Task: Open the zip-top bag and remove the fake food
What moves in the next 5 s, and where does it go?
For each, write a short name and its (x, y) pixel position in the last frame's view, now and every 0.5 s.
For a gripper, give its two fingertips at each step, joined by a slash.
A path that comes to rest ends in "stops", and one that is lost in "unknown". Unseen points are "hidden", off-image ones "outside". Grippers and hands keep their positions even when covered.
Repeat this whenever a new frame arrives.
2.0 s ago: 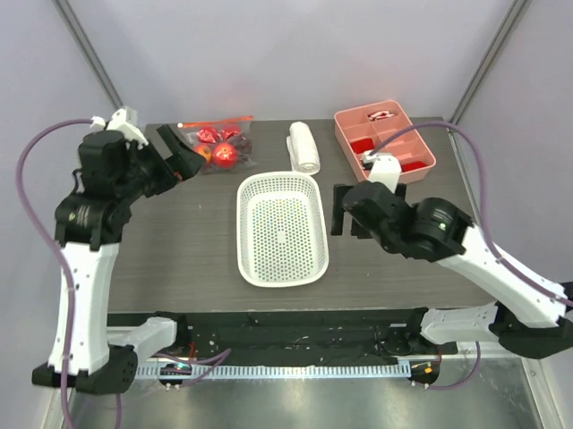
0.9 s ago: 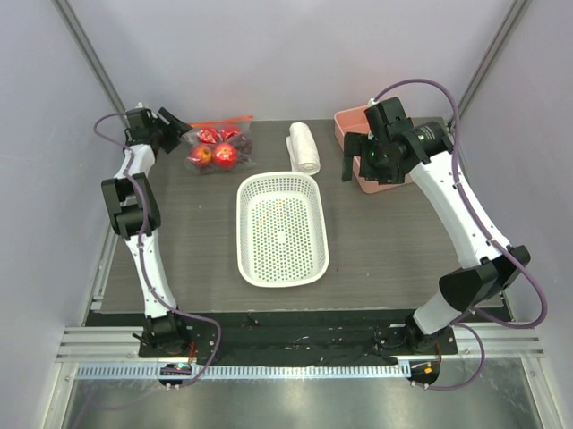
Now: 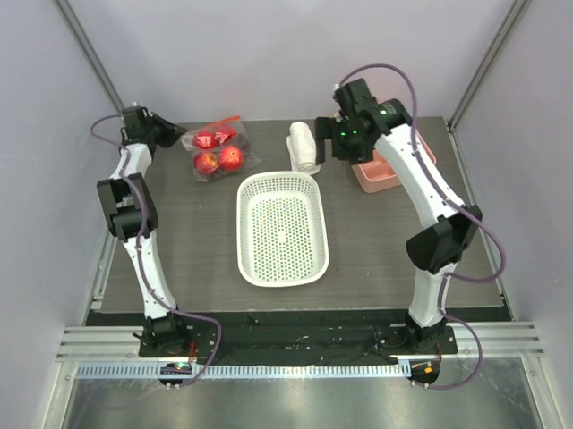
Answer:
clear zip-top bag with orange zipper: (218, 148) (171, 173) (182, 202) (195, 208) (187, 221) (193, 219) (194, 221) (196, 224) (200, 226) (201, 224) (186, 230)
fake red bell pepper: (211, 137) (179, 160) (192, 193) (191, 206) (188, 210) (190, 213) (191, 219) (191, 224) (193, 224) (193, 222) (179, 226)
fake red tomato: (231, 158) (164, 193) (189, 222) (208, 228) (200, 233) (205, 233) (211, 238) (216, 237) (218, 235) (218, 234) (206, 239)
fake red-yellow apple: (206, 163) (146, 189) (167, 222) (197, 233) (184, 240) (192, 242) (204, 245) (214, 244) (218, 243) (218, 241) (203, 241)
fake dark purple grapes: (240, 146) (182, 181) (192, 211) (196, 227) (187, 232) (190, 234) (190, 238) (195, 242) (199, 244) (198, 241) (182, 245)
robot's left gripper: (185, 129)/(185, 129) (169, 137)/(169, 137) (180, 166)/(180, 166) (170, 168)/(170, 168) (170, 177)/(170, 177) (173, 181)/(173, 181) (135, 204)/(150, 175) (153, 196)/(159, 178) (167, 212)/(168, 201) (173, 203)/(173, 203) (159, 205)/(159, 205)
robot's right gripper: (317, 165)/(348, 164) (240, 193)/(264, 180) (191, 200)/(212, 183) (173, 193)/(191, 176) (169, 205)/(187, 186) (170, 201)/(185, 187) (178, 203)/(178, 203) (180, 212)/(180, 212) (183, 212)/(183, 212) (184, 210)/(184, 210) (180, 215)/(185, 199)

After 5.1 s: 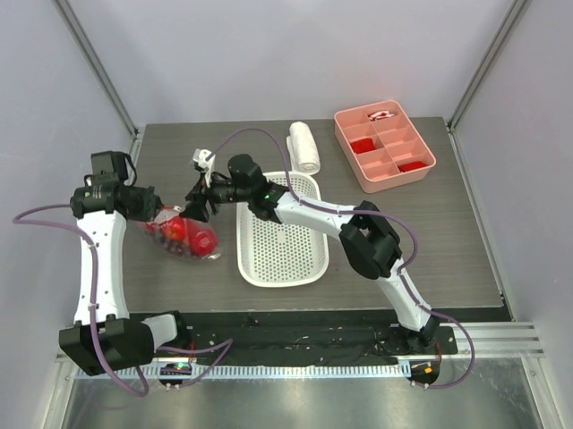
fake red tomato: (201, 240) (207, 235) (209, 237) stops
fake dark purple grapes: (177, 247) (182, 245) (186, 245) stops
robot's left gripper: (160, 207)/(160, 207) (159, 205)/(159, 205) (161, 205)/(161, 205) (159, 210)/(161, 199) (169, 201)/(168, 188) (172, 205)/(172, 197) (176, 216)/(176, 207) (176, 215)/(176, 206) (176, 213)/(175, 204) (172, 210)/(170, 197) (174, 208)/(172, 199)
robot's right gripper: (180, 215)/(185, 200) (184, 214)/(189, 197) (176, 198)/(177, 196) (179, 203)/(179, 203) stops

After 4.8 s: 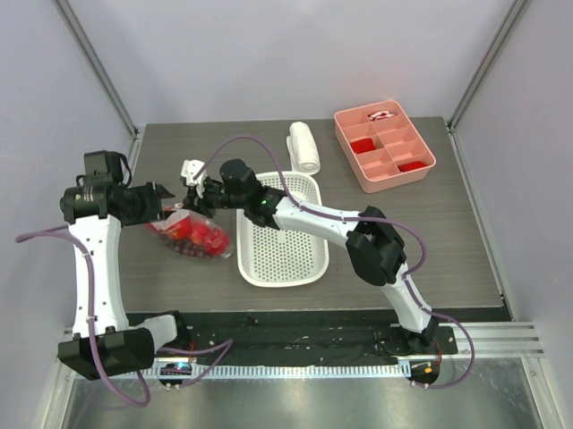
clear zip-top bag with orange zipper: (191, 232) (189, 232) (188, 232) (186, 232) (187, 234) (177, 231) (172, 222) (177, 216) (185, 206) (190, 204) (193, 206)
fake red bell pepper: (178, 228) (177, 228) (176, 228) (175, 228) (175, 228) (158, 233) (150, 234) (163, 229) (177, 223) (183, 223) (184, 225)
fake red tomato: (213, 240) (213, 240) (213, 240) (213, 241) (214, 242) (209, 231) (206, 218) (203, 207) (202, 195) (204, 191) (206, 192)
fake red-yellow apple: (201, 235) (201, 235) (200, 235) (199, 236) (200, 236) (189, 232) (183, 226) (187, 219) (193, 209) (197, 206) (199, 207)
fake dark purple grapes: (189, 248) (189, 248) (189, 248) (188, 248) (189, 248) (185, 246) (184, 242) (187, 236) (197, 224) (206, 216) (209, 213)
robot's left gripper: (173, 208)/(171, 198) (176, 207)/(175, 204) (175, 206)/(175, 206) (174, 202)/(174, 202) (174, 207)/(174, 207) (153, 214)/(153, 214) (128, 227)/(128, 227) (122, 239)/(122, 239) (127, 252)/(128, 246) (140, 218)/(153, 200) (162, 186)/(171, 181)
robot's right gripper: (180, 205)/(180, 205) (180, 205)/(180, 205) (180, 209)/(181, 203) (177, 209)/(177, 207) (182, 207)/(182, 207) (179, 199)/(179, 199) (188, 183)/(188, 183) (201, 170)/(201, 170) (195, 167)/(195, 167) (194, 160)/(194, 160) (189, 169)/(189, 169)

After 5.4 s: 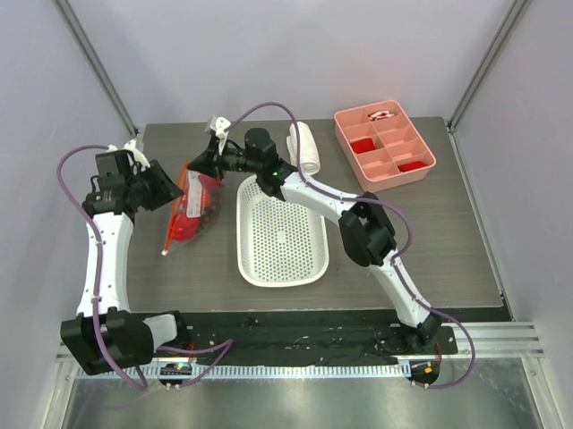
clear zip-top bag with orange zipper: (193, 206) (194, 206) (194, 206) (188, 208) (191, 207) (192, 206) (194, 207) (198, 210) (201, 216) (195, 216) (191, 217)
fake red bell pepper: (184, 225) (184, 225) (184, 226) (192, 223) (198, 221) (202, 220) (205, 221) (208, 225) (209, 232) (203, 236) (198, 241)
fake red tomato: (206, 192) (205, 193) (202, 194) (187, 202) (188, 199) (190, 198) (192, 198) (195, 199) (199, 202) (196, 196) (195, 190)
fake red-yellow apple: (199, 207) (199, 207) (199, 207) (190, 211) (183, 217) (181, 219) (181, 220) (183, 220) (187, 220) (183, 208) (179, 202)
fake dark purple grapes: (209, 213) (209, 213) (209, 213) (197, 223) (192, 229) (192, 231) (192, 232) (194, 233) (196, 234) (193, 228) (191, 225)
robot's left gripper: (174, 196)/(181, 192) (172, 200)/(178, 197) (180, 207)/(180, 207) (171, 206)/(171, 206) (187, 201)/(187, 201) (187, 202)/(187, 202) (189, 203)/(189, 203) (189, 202)/(189, 202) (191, 207)/(191, 207) (189, 217)/(189, 217) (188, 217)/(188, 217)
robot's right gripper: (187, 167)/(187, 167) (187, 168)/(187, 168) (186, 170)/(187, 167) (198, 175)/(213, 169) (186, 207)/(191, 205) (205, 221)/(208, 220) (196, 214)/(202, 212) (200, 222)/(212, 217) (199, 231)/(219, 222) (193, 242)/(216, 230) (188, 242)/(205, 233)

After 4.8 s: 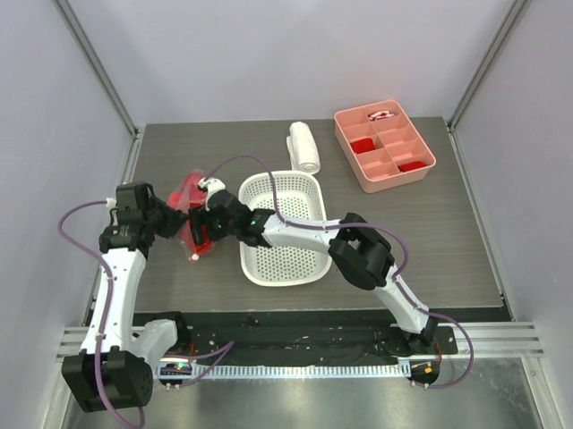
clear zip-top bag with orange zipper: (192, 216) (190, 217) (187, 218) (186, 222) (191, 226) (185, 233) (184, 237) (182, 235) (181, 235) (180, 231) (188, 229)
fake red bell pepper: (200, 239) (196, 243) (186, 244) (194, 242) (205, 244) (196, 255) (190, 263) (190, 260) (193, 255) (192, 242) (238, 204)
fake red tomato: (195, 192) (195, 189) (195, 189) (190, 205) (189, 217) (186, 211) (185, 204) (185, 203) (185, 202) (185, 208) (193, 222)
fake red-yellow apple: (180, 202) (178, 202) (175, 200) (168, 216) (172, 231) (172, 225) (172, 221) (168, 220) (168, 220) (170, 225) (166, 233)
fake dark purple grapes: (192, 225) (191, 225) (187, 225) (182, 238) (184, 247) (179, 245) (183, 237) (183, 235) (182, 236) (176, 247) (184, 251)
robot's left gripper: (188, 215)/(188, 215) (187, 223)/(187, 223) (186, 225)/(186, 225) (193, 222)/(193, 222) (190, 201)/(190, 201) (191, 225)/(191, 225) (190, 247)/(190, 247) (187, 251)/(187, 251) (186, 251)/(186, 251) (183, 225)/(183, 225) (185, 213)/(185, 213)
robot's right gripper: (189, 238)/(208, 229) (186, 245)/(208, 232) (185, 243)/(192, 238) (197, 240)/(197, 240) (194, 239)/(205, 229) (188, 255)/(203, 241) (191, 280)/(206, 259) (186, 274)/(201, 256) (195, 271)/(208, 255) (196, 266)/(210, 249) (235, 232)/(252, 220)

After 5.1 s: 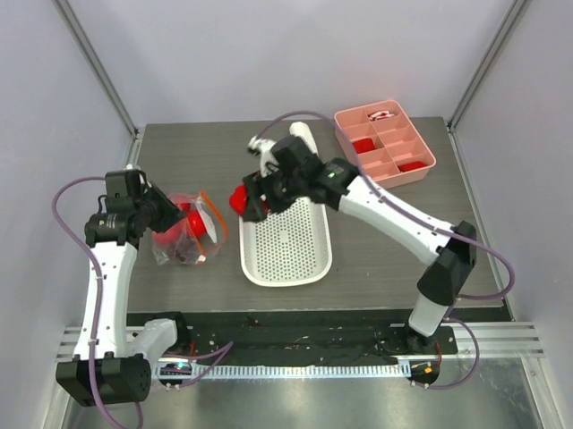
clear zip-top bag with orange zipper: (189, 229) (192, 240) (192, 247) (203, 244) (206, 244) (204, 245) (196, 247) (191, 247) (193, 244) (197, 241) (199, 240)
fake red bell pepper: (244, 199) (273, 211) (281, 213) (296, 225) stops
fake red tomato: (193, 223) (189, 233) (192, 240) (201, 235) (204, 234) (204, 233) (200, 235) (199, 233) (204, 228) (224, 208) (274, 212)
fake red-yellow apple: (166, 234) (173, 246) (173, 262) (184, 257) (186, 258) (186, 259) (185, 262) stops
fake dark purple grapes: (185, 251) (195, 260) (194, 273) (206, 266) (208, 266) (209, 265) stops
robot's left gripper: (186, 213)/(186, 213) (174, 222)/(174, 222) (175, 222)/(175, 222) (182, 221)/(182, 221) (186, 220)/(186, 220) (192, 218)/(192, 218) (195, 223)/(195, 223) (196, 225)/(196, 225) (192, 229)/(192, 229) (189, 237)/(189, 237) (188, 237)/(188, 237)
robot's right gripper: (246, 219)/(263, 209) (269, 219)/(287, 213) (268, 213)/(294, 206) (220, 204)/(230, 202) (200, 217)/(206, 216) (192, 236)/(215, 237) (188, 230)/(216, 233) (184, 230)/(210, 232) (190, 232)/(211, 230) (201, 210)/(223, 208) (265, 217)/(287, 213)

